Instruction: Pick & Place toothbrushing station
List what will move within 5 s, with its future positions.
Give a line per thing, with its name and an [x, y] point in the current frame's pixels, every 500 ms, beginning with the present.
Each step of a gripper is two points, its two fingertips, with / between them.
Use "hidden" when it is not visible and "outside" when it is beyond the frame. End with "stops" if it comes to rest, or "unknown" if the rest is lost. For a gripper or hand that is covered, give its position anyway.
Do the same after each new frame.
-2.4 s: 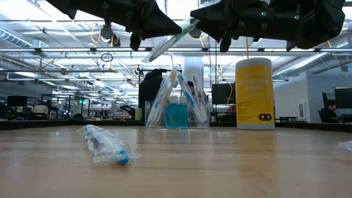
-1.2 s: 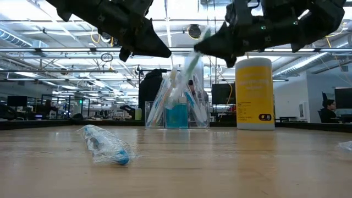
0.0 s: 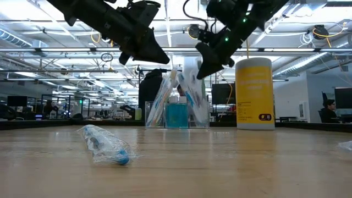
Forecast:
green wrapped toothbrush: [197, 92] [200, 94] [203, 95] stops
blue wrapped toothbrush: [106, 145] [106, 145] [106, 145] [106, 145] [106, 145] [105, 145] [106, 145] [139, 130] [177, 110] [187, 99] [181, 94]
robot's left gripper: [168, 61]/[169, 60] [167, 63]/[168, 62] [162, 69]/[163, 68] [148, 68]/[148, 67] [125, 84]/[124, 83] [113, 110]/[98, 111] [106, 141]/[86, 149] [136, 110]/[134, 111] [175, 77]/[174, 77] [180, 74]/[179, 75] [179, 73]/[179, 74]
robot's right gripper: [199, 77]/[200, 77] [197, 84]/[199, 84] [200, 69]/[204, 70] [213, 61]/[217, 63] [220, 78]/[224, 81] [217, 82]/[221, 85] [216, 79]/[220, 84] [222, 75]/[224, 83] [217, 84]/[219, 93] [189, 83]/[192, 93] [181, 85]/[184, 94]

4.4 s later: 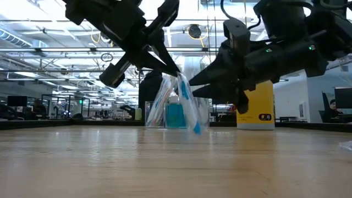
blue wrapped toothbrush: [188, 100] [182, 95] [177, 90] [175, 86] [176, 83] [178, 78] [179, 69] [182, 66] [186, 74] stops
robot's left gripper: [179, 75]/[179, 75] [180, 72]/[180, 72] [173, 74]/[172, 74] [185, 57]/[185, 58] [185, 55]/[183, 58] [172, 56]/[171, 58] [152, 7]/[152, 7] [153, 28]/[153, 27] [182, 56]/[181, 51] [196, 56]/[195, 46] [200, 53]/[200, 51]
robot's right gripper: [192, 86]/[195, 95] [181, 83]/[183, 92] [179, 76]/[181, 86] [179, 68]/[179, 78] [179, 71]/[179, 74] [178, 64]/[178, 66] [181, 54]/[181, 57] [183, 57]/[183, 58] [186, 67]/[186, 68] stops

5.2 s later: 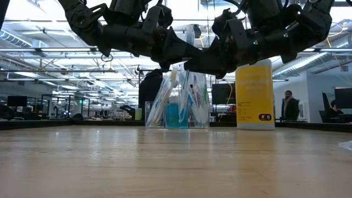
blue wrapped toothbrush: [186, 74] [178, 66] [149, 42] [140, 44] [140, 56] [144, 63] [149, 65] [154, 79] [154, 93] [155, 96] [161, 97]
robot's left gripper: [200, 54]/[200, 53] [195, 51]/[195, 50] [162, 21]/[162, 21] [148, 26]/[148, 26] [148, 40]/[148, 39] [153, 49]/[153, 49] [154, 48]/[154, 48] [164, 63]/[164, 63] [165, 79]/[165, 79] [160, 87]/[163, 86] [160, 83]/[164, 81]
robot's right gripper: [185, 66]/[185, 68] [186, 69]/[187, 73] [191, 81]/[192, 85] [198, 93]/[197, 96] [196, 95]/[197, 98] [194, 91]/[194, 94] [194, 91]/[194, 94] [191, 85]/[192, 89] [190, 84]/[192, 89] [187, 54]/[189, 62] outside/[204, 16]

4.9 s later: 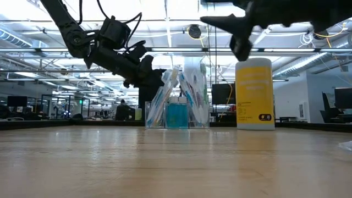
blue wrapped toothbrush: [348, 146] [348, 146] [348, 146] [348, 146] hidden [330, 136] [252, 81] [202, 61] [196, 85] [196, 94] [200, 95]
robot's left gripper: [160, 86]/[164, 84] [157, 74]/[162, 72] [153, 80]/[158, 79] [153, 81]/[158, 79] [153, 81]/[158, 79] [153, 80]/[158, 79] [154, 79]/[158, 77] [154, 77]/[159, 75] [155, 76]/[159, 75] [155, 76]/[159, 75] [149, 64]/[153, 62]
robot's right gripper: [201, 4]/[199, 20] [263, 35]/[269, 53] outside outside outside [321, 132]/[321, 133] [214, 38]/[214, 38] [203, 41]/[203, 41] [201, 69]/[201, 69] [197, 83]/[197, 83] [205, 74]/[206, 74]

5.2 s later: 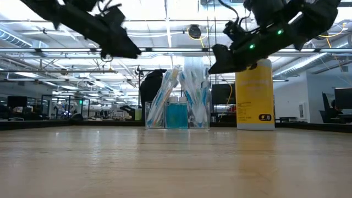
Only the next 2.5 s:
robot's left gripper: [141, 58]/[144, 54] [105, 29]/[105, 23] [87, 23]/[84, 17] [77, 18]/[69, 13] [85, 24]/[78, 20] [84, 42]/[73, 36]
robot's right gripper: [210, 72]/[212, 72] [228, 33]/[227, 35] [262, 32]/[262, 32] [289, 23]/[289, 23] [289, 38]/[289, 38] [289, 44]/[289, 44]

